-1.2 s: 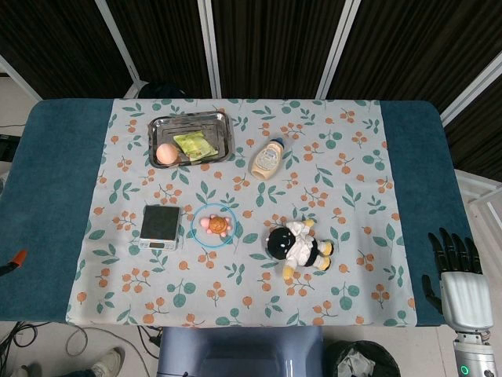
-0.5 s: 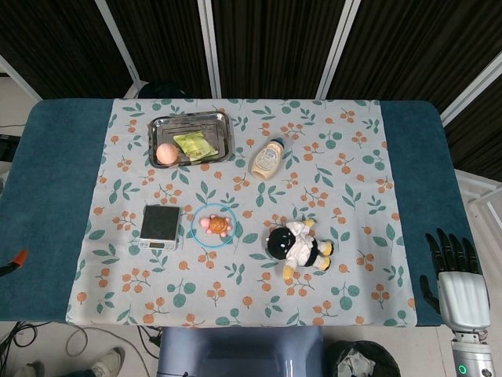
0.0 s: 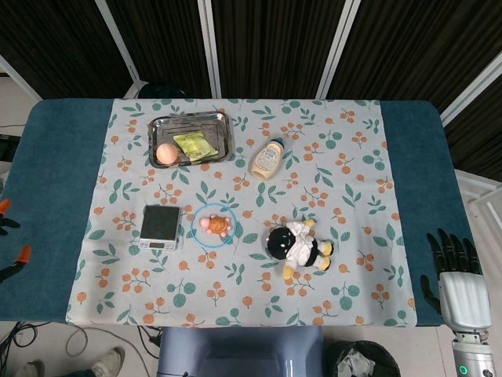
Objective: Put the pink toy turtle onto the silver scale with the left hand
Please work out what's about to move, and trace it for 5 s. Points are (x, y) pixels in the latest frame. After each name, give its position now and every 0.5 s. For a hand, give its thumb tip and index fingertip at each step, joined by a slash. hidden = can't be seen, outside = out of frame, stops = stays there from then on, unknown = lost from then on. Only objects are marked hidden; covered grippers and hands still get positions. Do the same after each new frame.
left robot hand: (28, 247)/(9, 201) (74, 265)/(85, 224) (116, 272)/(133, 236) (123, 274)/(141, 241) (122, 275)/(141, 243) (122, 275)/(141, 243) (122, 274)/(141, 243) (125, 275)/(143, 244) (125, 274)/(143, 244) (124, 274)/(143, 244) (123, 271)/(139, 239)

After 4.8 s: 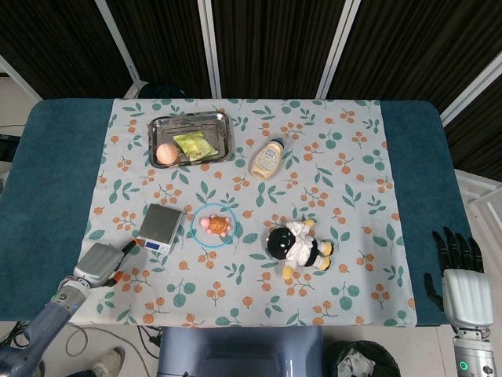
pink toy turtle: (216, 225) (216, 225) (216, 225) (216, 225) (216, 225) (216, 225) (215, 225) (212, 219) (172, 214) (157, 220) (158, 223)
left robot hand: (122, 273)/(140, 242) (124, 268)/(139, 235) (147, 251)/(167, 203) (190, 238)/(213, 193) (206, 243)/(228, 203) (212, 243)/(234, 210) (213, 238)/(231, 214) (209, 232)/(230, 204) (169, 227)/(188, 198) (156, 234)/(173, 205) (153, 237)/(171, 207)

